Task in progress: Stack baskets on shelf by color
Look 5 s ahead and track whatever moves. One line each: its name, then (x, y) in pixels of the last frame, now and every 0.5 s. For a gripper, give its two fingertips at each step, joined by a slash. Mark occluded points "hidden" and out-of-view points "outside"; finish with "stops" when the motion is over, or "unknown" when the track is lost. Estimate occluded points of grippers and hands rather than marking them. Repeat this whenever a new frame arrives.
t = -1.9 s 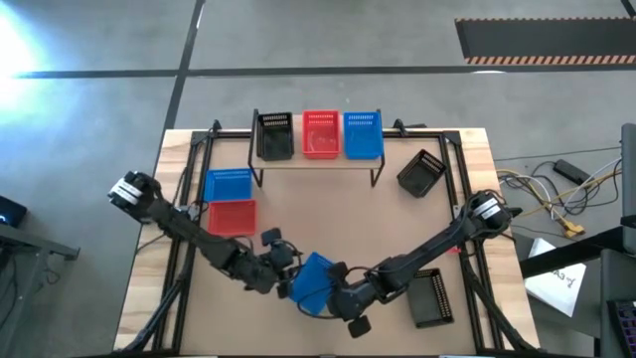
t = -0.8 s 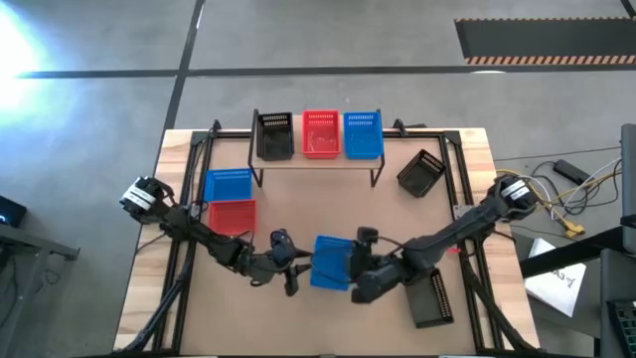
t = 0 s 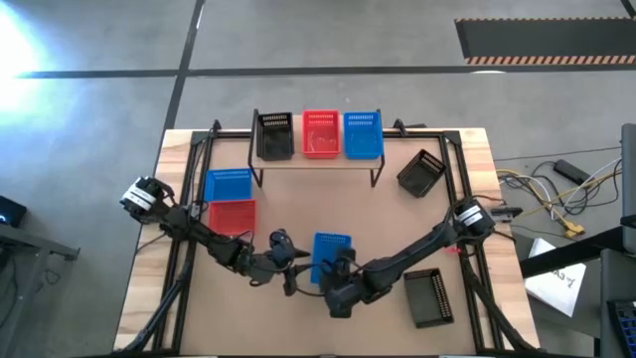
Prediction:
blue plastic basket: (331, 259) (351, 226) (364, 121) (363, 124) (363, 132) stops
black plastic basket: (421, 173) (421, 173) (421, 173) (421, 173) (421, 173) (421, 173) (421, 173) (421, 173) (420, 172) (379, 210) (339, 238)
robot's left gripper: (311, 255)/(313, 264) (310, 254)/(312, 262) (310, 254)/(312, 262) (310, 254)/(312, 262) (310, 254)/(312, 262) (310, 253)/(312, 262) (310, 253)/(312, 262) (311, 251)/(314, 259) (312, 251)/(314, 260) (317, 263)/(318, 273) (323, 271)/(321, 282)
robot's right gripper: (327, 282)/(328, 275) (351, 251)/(351, 251) (364, 153)/(364, 153) (364, 145)/(364, 145) (365, 146)/(365, 144) (364, 161)/(365, 154) (390, 215)/(391, 214) (410, 194)/(415, 189) (412, 191)/(417, 186) (387, 235)/(387, 235) (340, 266)/(340, 265)

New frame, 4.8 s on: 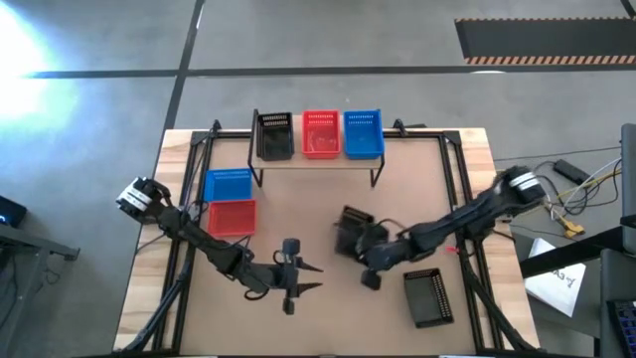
black plastic basket: (354, 233) (320, 245) (308, 248) (304, 237) (296, 224) (287, 210) (283, 186) (279, 161) (275, 137) stops
robot's left gripper: (323, 271)/(323, 282) (317, 262)/(316, 277) (307, 264)/(307, 273) (306, 267)/(306, 270) (305, 270)/(305, 270) (284, 234)/(284, 234) (269, 160)/(269, 160) (274, 152)/(274, 152) (272, 148)/(273, 151) (272, 151)/(274, 161) (285, 219)/(285, 228)
robot's right gripper: (354, 260)/(355, 260) (321, 273)/(321, 273) (312, 269)/(312, 269) (309, 270)/(310, 267) (324, 271)/(326, 260) (357, 266)/(362, 257) (357, 265)/(361, 257) (357, 265)/(361, 258) (357, 265)/(360, 258) (356, 270)/(359, 263) (385, 291)/(388, 278)

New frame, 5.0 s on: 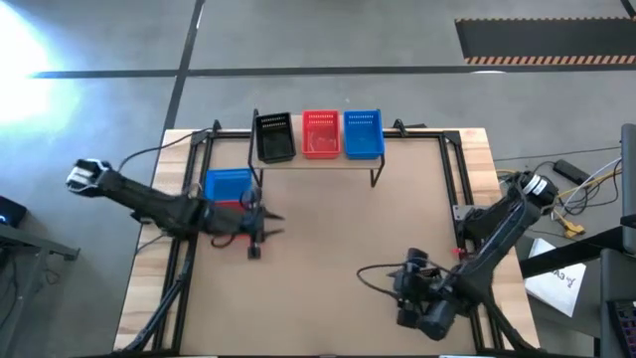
red plastic basket: (232, 218) (232, 218) (232, 218) (231, 217) (246, 216) (288, 213) (315, 197) (318, 161) (322, 125) (321, 131) (321, 132)
robot's left gripper: (285, 219)/(285, 228) (259, 236)/(263, 243) (259, 220)/(264, 226) (252, 212)/(261, 219) (259, 224)/(263, 228) (291, 267)/(291, 267) (320, 192)/(320, 192) (320, 141)/(320, 141) (321, 142)/(321, 145) (321, 141)/(323, 149) (271, 186)/(273, 194)
robot's right gripper: (385, 291)/(388, 278) (401, 305)/(403, 293) (398, 305)/(401, 293) (395, 301)/(397, 291) (395, 299)/(396, 290) (394, 299)/(396, 290) (392, 296)/(393, 288) (390, 295)/(392, 287) stops

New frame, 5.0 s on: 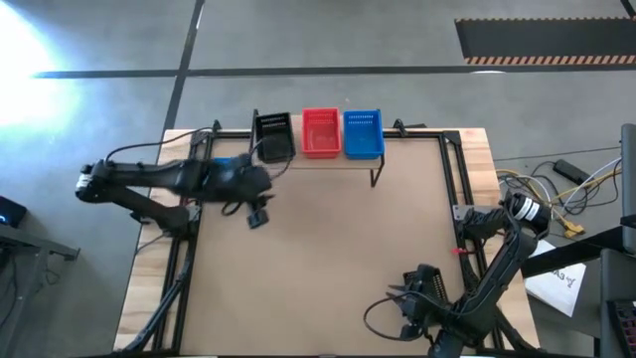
blue plastic basket: (232, 175) (232, 175) (232, 174) (232, 174) (232, 174) (232, 184) (238, 205) (272, 236) (305, 250) (326, 252) (334, 250)
robot's left gripper: (271, 186)/(273, 194) (236, 200)/(240, 205) (228, 190)/(234, 197) (226, 192)/(233, 200) (229, 185)/(232, 195) (232, 194)/(234, 199) (242, 218)/(243, 219) (262, 258)/(262, 259) (303, 263)/(302, 263) (314, 265)/(314, 266) (320, 264)/(318, 266)
robot's right gripper: (387, 292)/(389, 287) (387, 293)/(388, 288) (386, 291)/(387, 286) (386, 291)/(387, 286) (386, 291)/(387, 287) (386, 291)/(387, 287) (386, 291)/(387, 287) (384, 289)/(385, 285) (354, 288)/(354, 278) (347, 274)/(344, 265) (345, 270)/(344, 268)

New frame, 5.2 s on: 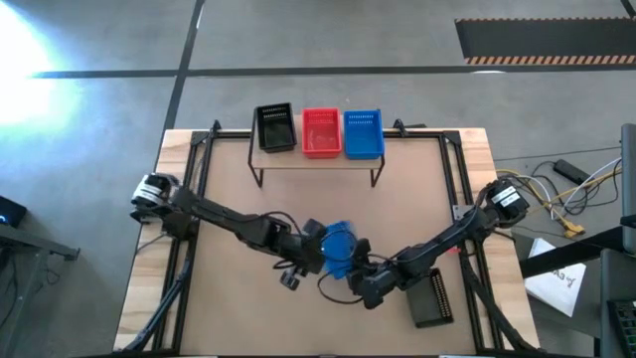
blue plastic basket: (338, 250) (345, 216) (353, 176) (364, 124) (365, 129) (365, 131) stops
black plastic basket: (275, 128) (275, 128) (275, 128) (275, 128) (275, 128) (275, 128) (275, 128) (276, 131) (280, 140) (280, 138) (280, 134)
robot's left gripper: (323, 258)/(319, 267) (296, 230)/(298, 240) (309, 248)/(311, 258) (313, 254)/(314, 264) (313, 254)/(314, 263) (307, 243)/(308, 254) (281, 149)/(281, 149) (286, 142)/(286, 142) (284, 143)/(284, 143) (279, 165)/(279, 165) (298, 153)/(298, 153)
robot's right gripper: (346, 272)/(346, 272) (361, 265)/(361, 265) (351, 190)/(351, 190) (363, 145)/(363, 145) (366, 149)/(366, 147) (364, 165)/(366, 157) (346, 239)/(346, 235) (344, 255)/(344, 252) stops

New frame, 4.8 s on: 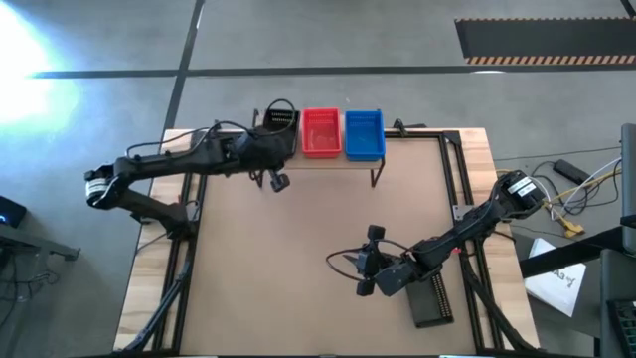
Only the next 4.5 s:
black plastic basket: (428, 297) (428, 297) (428, 297) (428, 297) (425, 291) (360, 268) (332, 263) (316, 263) stops
robot's left gripper: (289, 156)/(289, 156) (297, 176)/(297, 177) (298, 252)/(298, 252) (308, 260)/(308, 261) (309, 260)/(309, 260) (289, 261)/(289, 261) (288, 284)/(288, 286) (297, 261)/(292, 274) (294, 246)/(285, 254) (304, 255)/(293, 260)
robot's right gripper: (344, 254)/(344, 251) (358, 262)/(359, 259) (417, 321)/(417, 321) (442, 339)/(442, 331) (432, 321)/(432, 317) (373, 290)/(373, 290) (331, 277)/(331, 277) (333, 283)/(329, 278) (361, 297)/(359, 289) (367, 305)/(367, 297)

